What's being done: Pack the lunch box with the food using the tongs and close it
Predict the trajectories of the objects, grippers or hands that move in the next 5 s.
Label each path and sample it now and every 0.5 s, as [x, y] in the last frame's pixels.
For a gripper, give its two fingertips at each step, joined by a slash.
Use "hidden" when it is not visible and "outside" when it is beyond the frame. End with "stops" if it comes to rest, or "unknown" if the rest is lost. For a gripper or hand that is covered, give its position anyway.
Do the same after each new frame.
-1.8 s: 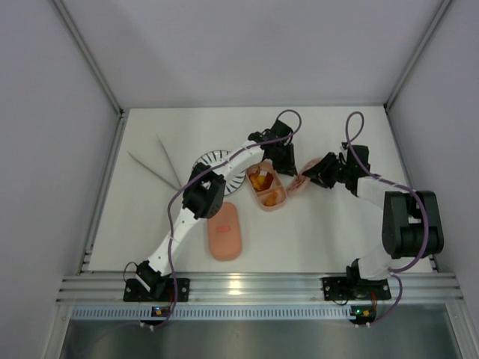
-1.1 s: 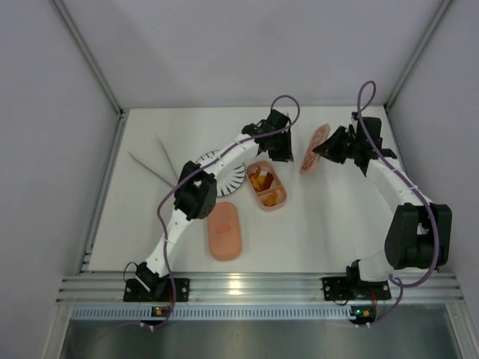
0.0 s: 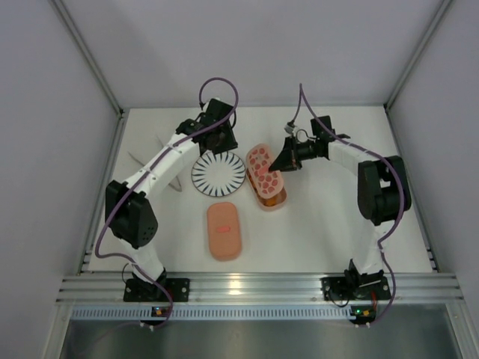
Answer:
strawberry-patterned pink lid: [264, 171] [261, 185] [262, 180] [263, 177] [263, 177] [264, 179] [266, 181] [268, 182] [270, 183] stops
robot's left gripper: [227, 149]/[234, 147] [227, 150]/[234, 148] [228, 151]/[235, 148] [228, 151]/[235, 149] [228, 151]/[236, 149] [229, 152]/[236, 149] [229, 152]/[236, 150] [230, 153]/[237, 151] [230, 153]/[237, 151] [234, 156]/[239, 155] [234, 178]/[236, 178]
robot's right gripper: [268, 170]/[269, 171] [265, 185]/[265, 185] [265, 178]/[265, 179] [267, 175]/[267, 176] [267, 176]/[268, 176] [268, 178]/[269, 178] [270, 181]/[272, 182] [273, 181]/[277, 182] [278, 168]/[286, 169] [296, 169]/[298, 170] [292, 176]/[294, 176]

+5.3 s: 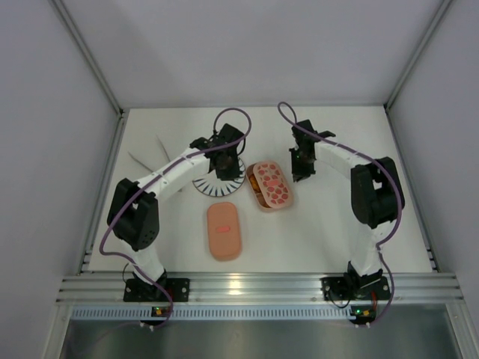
robot's left gripper: [234, 179]/[236, 179] [235, 180]/[237, 180] [236, 185]/[238, 184] [238, 189]/[241, 189] [239, 189]/[241, 189] [244, 152]/[247, 151] [251, 157]/[254, 156] [254, 162]/[257, 161] stops
robot's right gripper: [294, 180]/[296, 180] [289, 188]/[291, 188] [282, 180]/[283, 180] [277, 174]/[279, 174] [282, 170]/[284, 170] [302, 183]/[304, 183] [294, 213]/[295, 213] [281, 214]/[282, 215] [277, 212]/[278, 212] [278, 210]/[279, 210] [267, 181]/[268, 181]

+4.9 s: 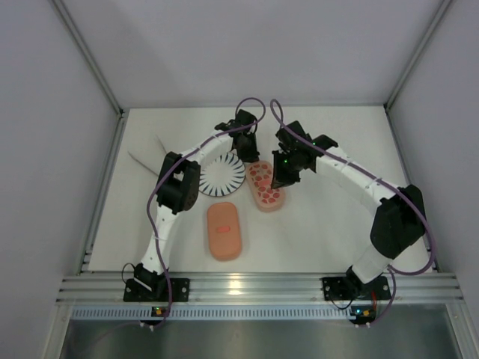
robot's left gripper: [255, 162]/[258, 162] [255, 163]/[258, 162] [253, 162]/[256, 161] [239, 135]/[245, 134] [243, 152]/[248, 152] [246, 177]/[251, 177] [245, 178]/[250, 178] [247, 179]/[252, 179] [247, 180]/[253, 180] [247, 181]/[252, 181] [249, 184]/[251, 184]
robot's right gripper: [272, 187]/[273, 187] [265, 192]/[266, 193] [265, 192]/[265, 192] [264, 192]/[265, 192] [264, 192]/[265, 192] [264, 192]/[265, 192] [265, 192]/[265, 192] [279, 180]/[286, 182] [272, 183]/[284, 187] [267, 184]/[278, 190] [264, 181]/[272, 190]

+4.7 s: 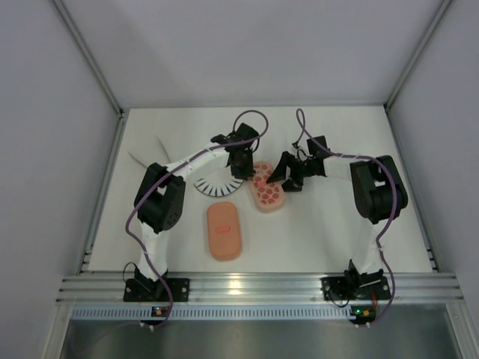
strawberry-patterned pink lid: [266, 185] [270, 188] [273, 188] [272, 188] [273, 183] [276, 180] [280, 180] [284, 181] [290, 183] [291, 189] [280, 200]
pink lunch box tray with food: [266, 187] [273, 190] [274, 191] [274, 190] [275, 185] [278, 182] [282, 182] [286, 183] [292, 185] [293, 192] [283, 203]
plain pink lunch box tier: [224, 231] [224, 231] [224, 231] [224, 231] [224, 231] [227, 230] [233, 228] [241, 226] [257, 220] [267, 217] [267, 217]
robot's left gripper: [247, 183]/[251, 182] [255, 189]/[256, 189] [257, 186]/[258, 186] [248, 186]/[252, 186] [225, 171]/[231, 170] [191, 213]/[192, 212] [196, 238]/[196, 238] [225, 228]/[225, 228] [252, 206]/[252, 206] [253, 203]/[253, 203] [247, 203]/[247, 203]
robot's right gripper: [266, 182]/[277, 190] [261, 181]/[267, 189] [263, 183]/[268, 189] [265, 183]/[270, 189] [266, 178]/[271, 184] [267, 172]/[272, 178] [269, 175]/[274, 180] [276, 173]/[282, 178] [284, 173]/[289, 178] [288, 182]/[294, 188] [274, 191]/[281, 197]

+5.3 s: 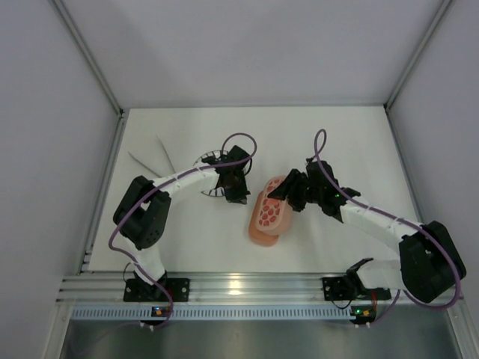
strawberry-patterned pink lid: [272, 203] [269, 207] [268, 209] [269, 209] [270, 209] [271, 210] [271, 210] [272, 211] [272, 212] stops
pink lunch box tray with food: [276, 207] [273, 210] [272, 212] [272, 212] [273, 212] [274, 213] [274, 213] [274, 214] [274, 215] stops
robot's right gripper: [269, 195]/[277, 201] [266, 199]/[275, 205] [265, 201]/[274, 207] [265, 198]/[276, 206] [269, 199]/[282, 207] [273, 201]/[287, 208] [272, 202]/[288, 208] [271, 202]/[288, 209] [266, 204]/[285, 212] [264, 206]/[284, 214] [267, 208]/[287, 217]

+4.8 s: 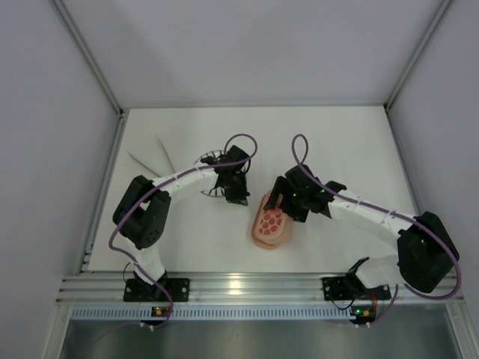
strawberry-patterned pink lid: [272, 214] [277, 215] [282, 217] [284, 218] [284, 219] [281, 219] [277, 219] [274, 219] [271, 220] [267, 219] [264, 217]
pink lunch box tray with food: [275, 217] [279, 218] [284, 220] [285, 221] [285, 221] [281, 221] [278, 221] [275, 221] [272, 222] [268, 221] [265, 220]
plain pink lunch box tier: [270, 221] [275, 222] [279, 224] [279, 224] [278, 224] [275, 225] [271, 225] [268, 225] [265, 225] [261, 224] [259, 223]
robot's left gripper: [247, 204]/[247, 204] [247, 204]/[247, 204] [247, 204]/[247, 204] [246, 204]/[246, 204] [246, 204]/[246, 204] [247, 204]/[247, 204] [247, 204]/[247, 204] [248, 204]/[248, 204] [248, 204]/[248, 204] [246, 208]/[246, 208] [243, 215]/[243, 215]
robot's right gripper: [266, 208]/[286, 217] [270, 211]/[291, 220] [274, 212]/[296, 221] [278, 212]/[300, 222] [280, 215]/[302, 225] [276, 216]/[298, 226] [272, 216]/[294, 225] [267, 215]/[290, 225] [263, 215]/[285, 225] [262, 216]/[285, 226] [257, 212]/[281, 221]

